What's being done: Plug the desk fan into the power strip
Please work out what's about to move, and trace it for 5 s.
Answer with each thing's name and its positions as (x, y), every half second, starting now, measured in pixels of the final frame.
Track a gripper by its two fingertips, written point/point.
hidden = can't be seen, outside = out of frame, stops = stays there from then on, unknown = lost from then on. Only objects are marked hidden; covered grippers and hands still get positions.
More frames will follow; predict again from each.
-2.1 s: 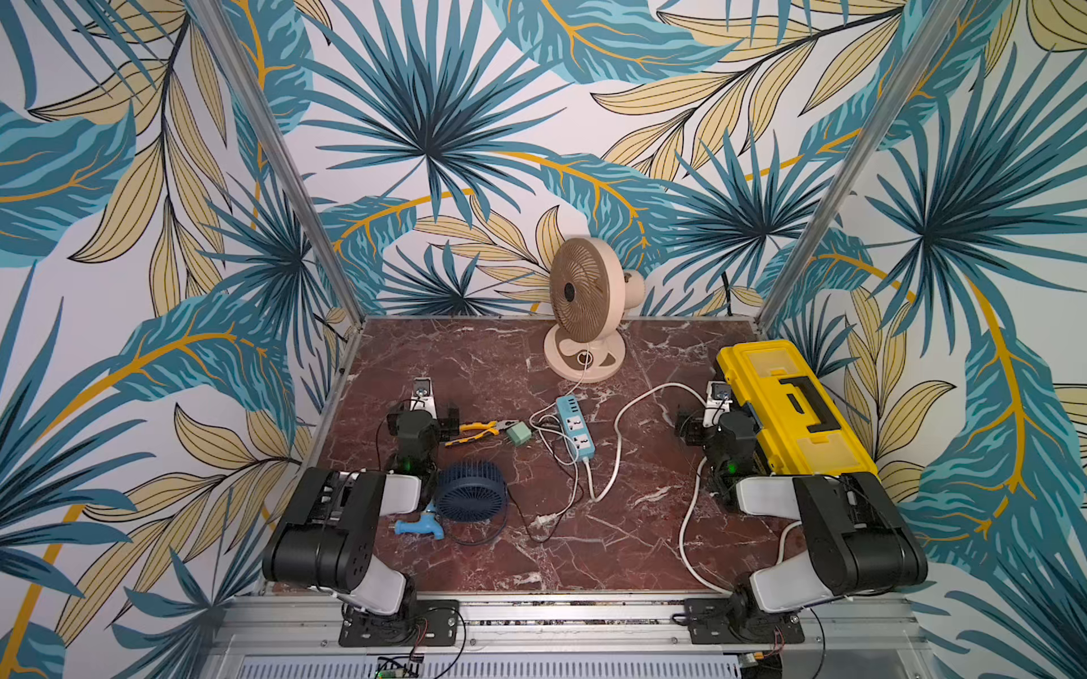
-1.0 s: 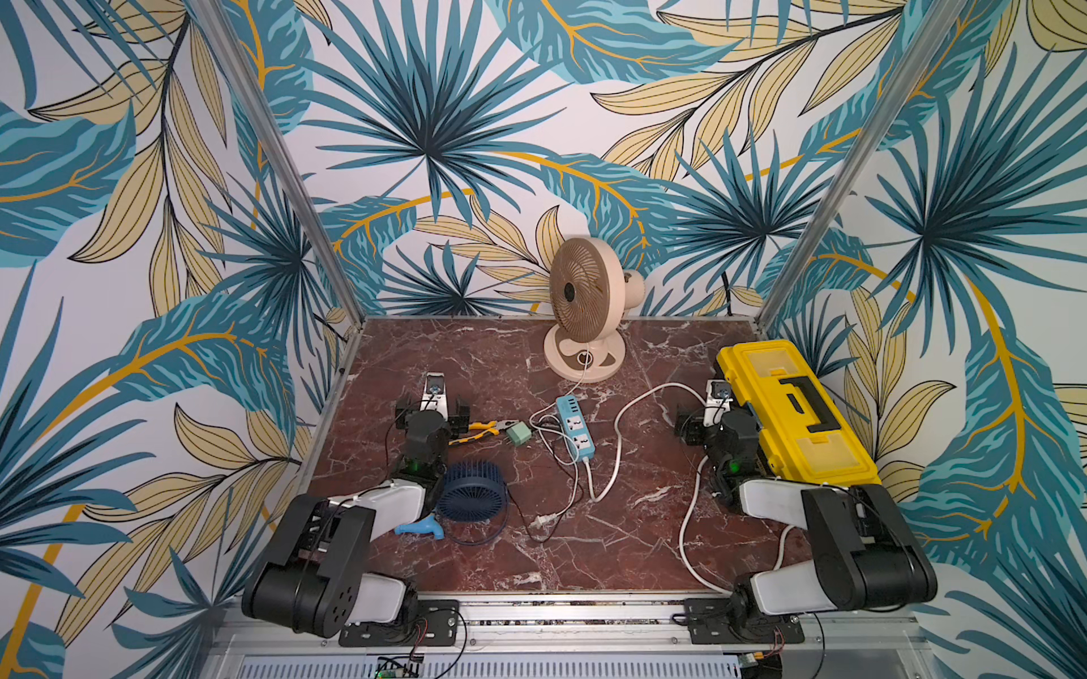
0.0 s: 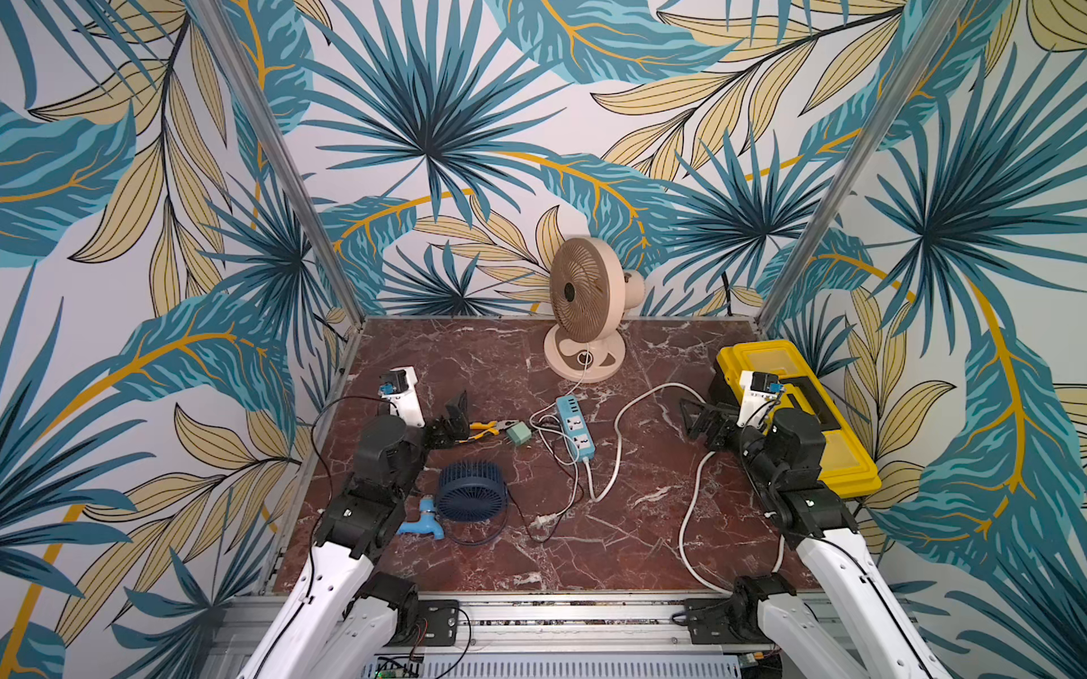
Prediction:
robot's left gripper: (417, 396)/(464, 393) (420, 423)/(461, 412) (461, 415)/(502, 412) (457, 418)/(503, 418) (426, 421)/(471, 411) stops
robot's right gripper: (681, 400)/(716, 406) (653, 411)/(675, 415) (608, 431)/(632, 424) (583, 437)/(604, 427) (533, 430)/(550, 421) (515, 434)/(535, 423) (509, 435)/(530, 423) (509, 433)/(529, 421) (508, 435)/(530, 422) (511, 429)/(528, 420) (516, 363)/(536, 355)

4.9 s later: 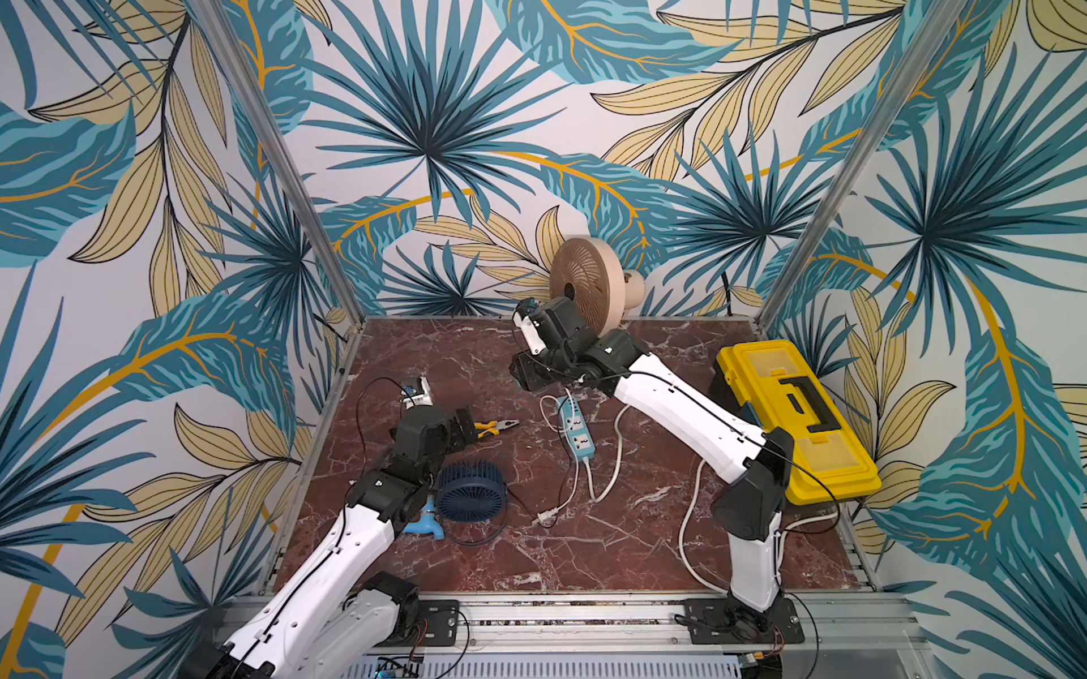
green plug adapter: hidden (543, 371) (552, 394) (559, 412) (564, 415) (576, 429) (576, 429) (574, 429) (569, 433) (561, 439) (562, 440)
white corded fan plug: (547, 516) (554, 504) (554, 504) (554, 504) (554, 504) (554, 504) (554, 504) (554, 504) (552, 501) (554, 496) (555, 486)
robot's left gripper: (420, 420)/(466, 408) (430, 418)/(475, 409) (443, 417)/(485, 411) (468, 421)/(508, 421) (512, 405)/(550, 406) (536, 439)/(569, 431) (571, 431)/(575, 429) (556, 355)/(558, 354) (525, 288)/(526, 287) (483, 254)/(485, 253) (460, 298)/(486, 274)
robot's right gripper: (512, 370)/(532, 362) (541, 360)/(561, 356) (559, 368)/(575, 366) (553, 401)/(562, 398) (566, 405)/(575, 400) (576, 417)/(586, 412) (575, 418)/(586, 413) (575, 419)/(585, 414) (567, 420)/(578, 415) (558, 428)/(566, 423) (561, 428)/(569, 423)

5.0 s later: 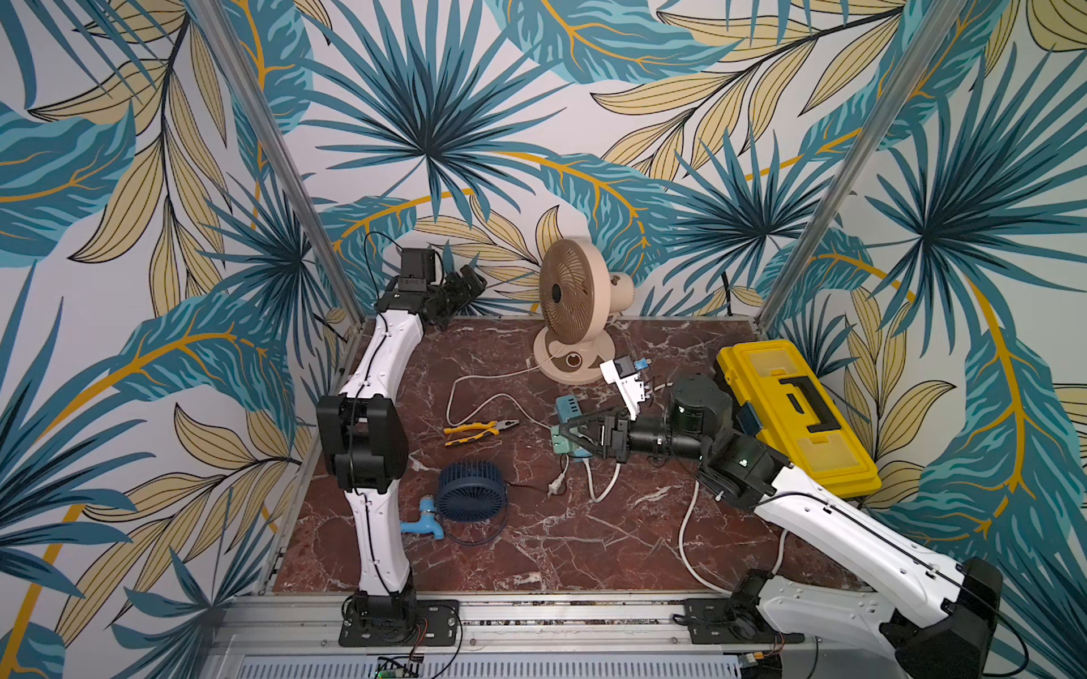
green plug adapter: (562, 440) (557, 446) (537, 484) (532, 491) (529, 498) (525, 501) (521, 502) (521, 502) (525, 501) (530, 504) (545, 499)
white corded fan plug: (555, 485) (555, 485) hidden hidden hidden hidden hidden hidden hidden (549, 446) (487, 390)
robot's left gripper: (459, 305)/(486, 280) (498, 384)/(534, 377) (522, 432)/(554, 431) (544, 442)/(571, 437) (554, 442)/(572, 437) (560, 445)/(574, 442) (557, 459)/(573, 456) (569, 463)/(571, 463) (584, 441)/(586, 440) (558, 412)/(560, 411) (485, 363)/(491, 359)
robot's right gripper: (561, 429)/(569, 423) (555, 435)/(563, 429) (533, 472)/(538, 462) (529, 482)/(534, 470) (527, 487)/(532, 475) (522, 492)/(526, 479) (520, 493)/(524, 480) (519, 493)/(523, 480) (522, 496)/(528, 483) (526, 496)/(535, 484) (539, 491)/(551, 480)

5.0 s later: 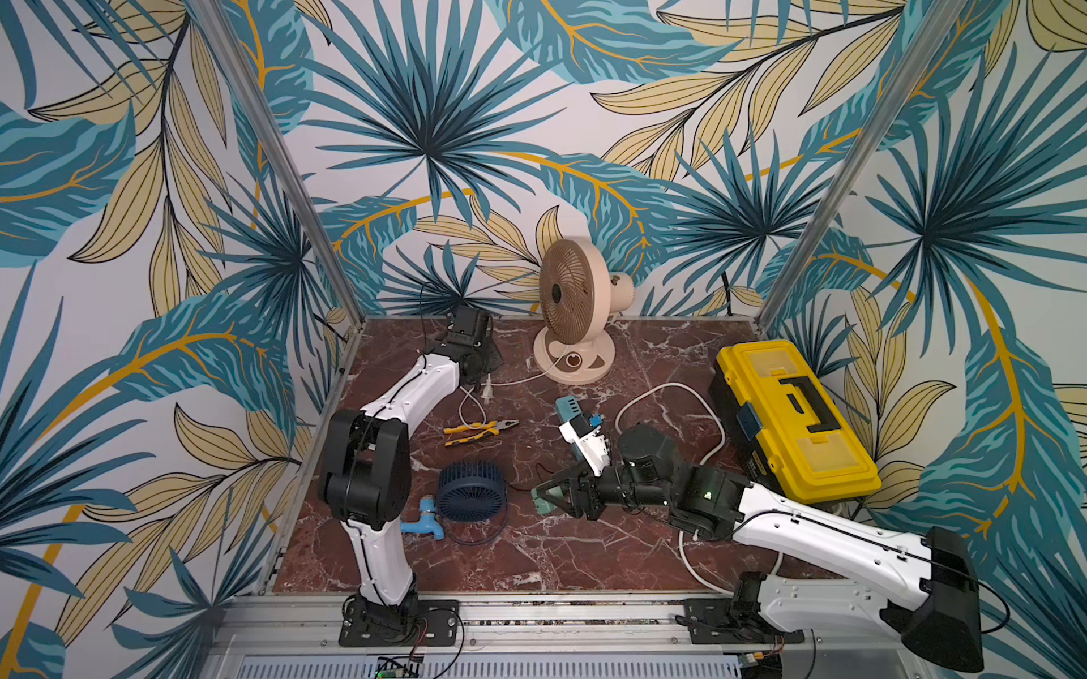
green plug adapter: (545, 499) (560, 477) (566, 456) (569, 446) (564, 440) (563, 440) (565, 441) (567, 418) (570, 411) stops
robot's left gripper: (485, 363)/(491, 359) (475, 387)/(508, 369) (527, 430)/(542, 425) (549, 451)/(561, 452) (549, 459)/(564, 461) (554, 450)/(565, 451) (555, 450)/(564, 451) (556, 430)/(563, 430) (562, 418)/(566, 420) stops
robot's right gripper: (539, 491)/(551, 480) (553, 469)/(570, 461) (562, 445)/(581, 442) (565, 436)/(583, 435) (557, 431)/(574, 431) (554, 435)/(570, 435) (555, 436)/(573, 437) (596, 430)/(619, 428) (596, 414)/(602, 412) (579, 419)/(577, 416) (573, 414)/(570, 413)

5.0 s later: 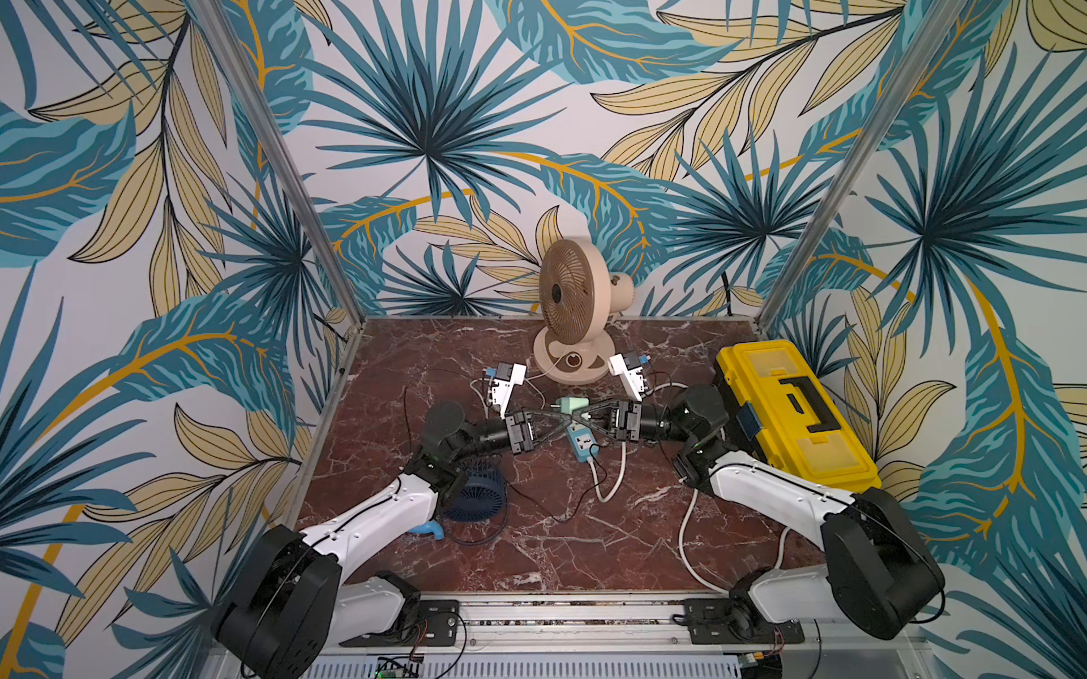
green plug adapter: (572, 407) (572, 407) (590, 432) (596, 436) (589, 433) (583, 433) stops
robot's left gripper: (569, 419)/(571, 420) (565, 420)/(572, 424) (504, 405)/(535, 397) (448, 427)/(491, 420) (441, 423)/(485, 415) stops
robot's right gripper: (573, 414)/(570, 413) (572, 412)/(570, 412) (585, 437)/(592, 437) (586, 448)/(597, 446) (586, 447)/(597, 443) (579, 444)/(590, 440) (579, 443)/(589, 439) (578, 440)/(589, 436) (578, 443)/(588, 438) (578, 443)/(592, 438) (583, 424)/(619, 413)

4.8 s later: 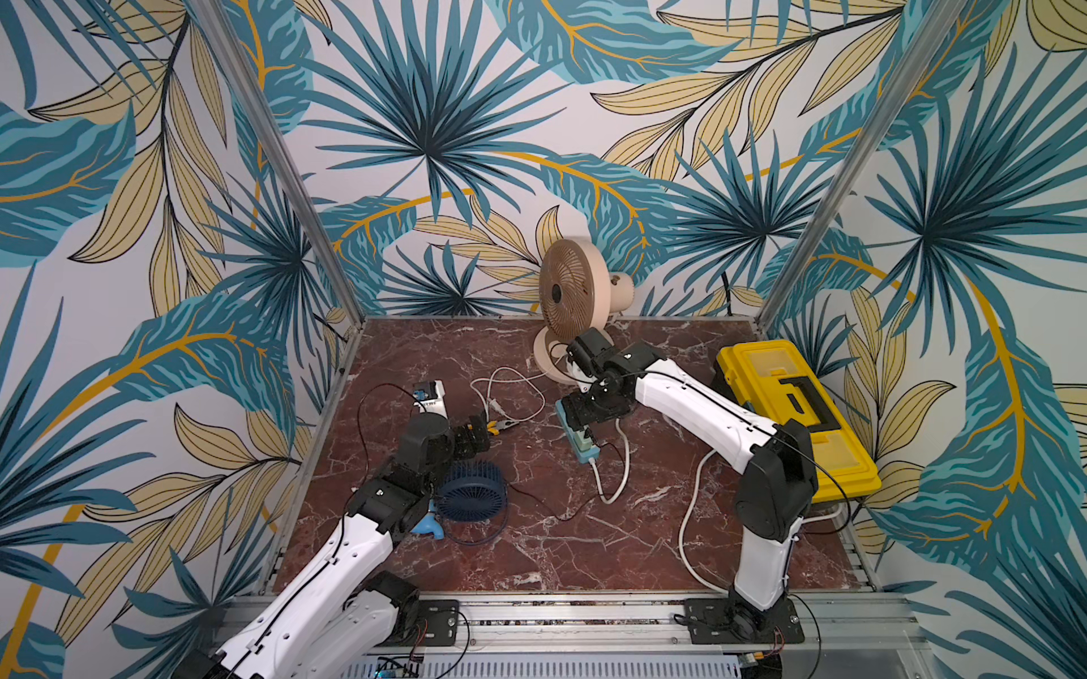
green plug adapter: (581, 441) (588, 441) (588, 441) (588, 441) (589, 441) (591, 441) (597, 441) (605, 445) stops
robot's left gripper: (439, 420)/(484, 413) (439, 421)/(483, 414) (463, 424)/(504, 425) (530, 467)/(564, 485) (565, 487)/(590, 511) (584, 490)/(604, 509) (579, 492)/(580, 493) (562, 496)/(566, 498) (518, 444)/(544, 449) (458, 407)/(502, 401) (491, 388)/(507, 386)
robot's right gripper: (569, 423)/(600, 413) (606, 458)/(637, 453) (640, 464)/(646, 464) (654, 462)/(658, 462) (651, 463)/(654, 463) (650, 463)/(653, 463) (656, 465)/(660, 465) (688, 460)/(691, 461) (688, 464)/(704, 470) (669, 441)/(709, 453) (654, 438)/(689, 447)

